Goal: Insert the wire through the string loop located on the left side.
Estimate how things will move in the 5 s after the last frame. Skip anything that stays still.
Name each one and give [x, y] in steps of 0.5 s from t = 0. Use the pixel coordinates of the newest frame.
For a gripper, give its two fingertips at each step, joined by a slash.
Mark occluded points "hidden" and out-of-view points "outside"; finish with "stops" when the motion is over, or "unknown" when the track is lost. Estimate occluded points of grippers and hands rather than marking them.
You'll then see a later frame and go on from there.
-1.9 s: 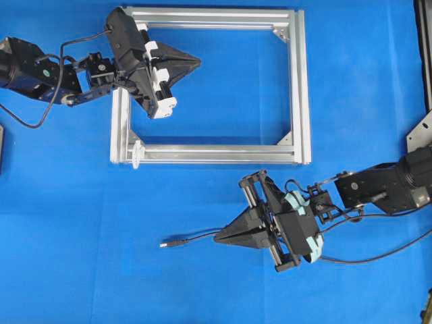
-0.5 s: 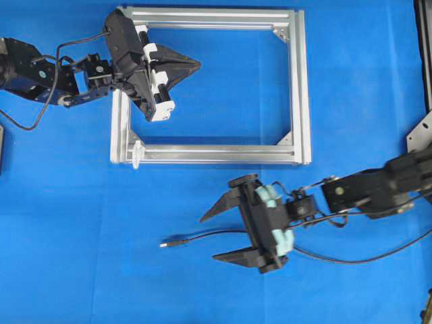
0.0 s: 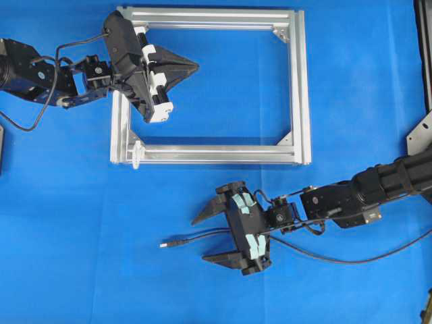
black wire with plug: [298, 250] [298, 250] [297, 248] [297, 246] [297, 245] [297, 245] [299, 236] [298, 203] [297, 193] [289, 196] [284, 199]
robot's right gripper: [202, 265]/[193, 224] [197, 247]/[195, 240] [195, 241]/[195, 240] [197, 240]/[196, 239] [199, 241]/[198, 240] [199, 241]/[199, 240] [201, 232]/[201, 231] [201, 168]/[201, 167] [201, 150]/[201, 149] [189, 150]/[189, 149] [175, 150]/[175, 149]

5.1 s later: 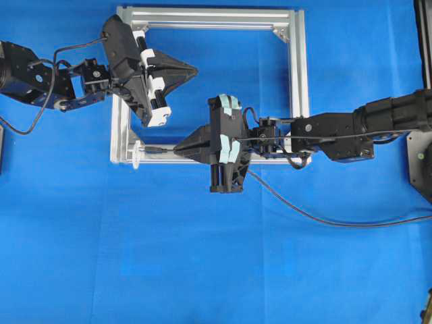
black wire with plug: [282, 200] [282, 200] [282, 200] [281, 199] [277, 198] [271, 198] stops
robot's left gripper: [194, 72]/[195, 74] [194, 72]/[195, 74] [194, 72]/[195, 74] [194, 72]/[195, 75] [194, 72]/[195, 75] [194, 72]/[195, 75] [194, 72]/[195, 75] [168, 76]/[169, 79] [110, 83]/[111, 86] [96, 85]/[96, 88] [96, 137]/[96, 140]
robot's right gripper: [175, 152]/[175, 151] [175, 152]/[175, 151] [175, 152]/[175, 152] [175, 153]/[175, 152] [161, 154]/[161, 153] [149, 156]/[149, 155] stops

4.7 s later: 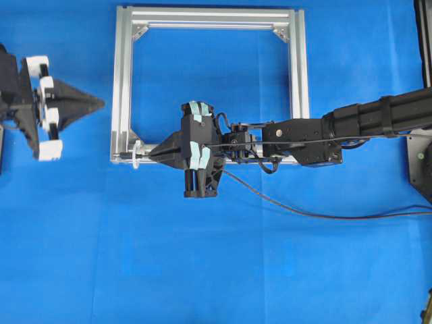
black wire with plug: [271, 199] [271, 199] [271, 199] [271, 199] [271, 199] [271, 199] [271, 200] [271, 201] [271, 200] [266, 198] [253, 198]
robot's left gripper: [97, 104]/[98, 107] [95, 142]/[95, 145] [97, 128]/[93, 170] [108, 130]/[104, 175] [125, 138]/[122, 180] [126, 137]/[123, 180] [125, 154]/[125, 162] [126, 155]/[125, 162] [126, 155]/[125, 162] [117, 156]/[116, 163] [77, 149]/[76, 156]
robot's right gripper: [149, 157]/[149, 156] [149, 157]/[149, 156] [149, 157]/[149, 156] [149, 157]/[149, 156] [149, 157]/[149, 156] [149, 157]/[149, 156] [149, 157]/[149, 156] [150, 158]/[150, 157] [149, 182]/[152, 141] stops

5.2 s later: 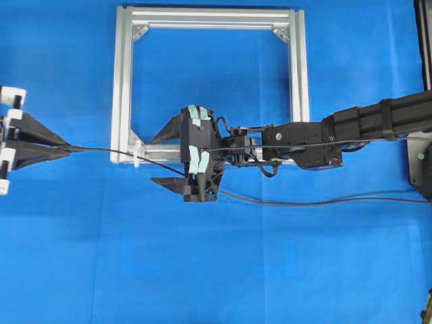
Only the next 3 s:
black wire with plug: [245, 199] [228, 198] [228, 198] [231, 196] stops
robot's left gripper: [64, 147]/[63, 154] [38, 134]/[37, 142] [38, 134]/[37, 142] [41, 114]/[33, 163] [41, 111]/[33, 160] [36, 104]/[27, 155] [27, 98]/[17, 152]
robot's right gripper: [147, 184]/[151, 139] [147, 183]/[150, 139] [147, 184]/[150, 139] [147, 184]/[150, 139] [143, 182]/[147, 136] [134, 169]/[139, 116] [125, 152]/[131, 95]

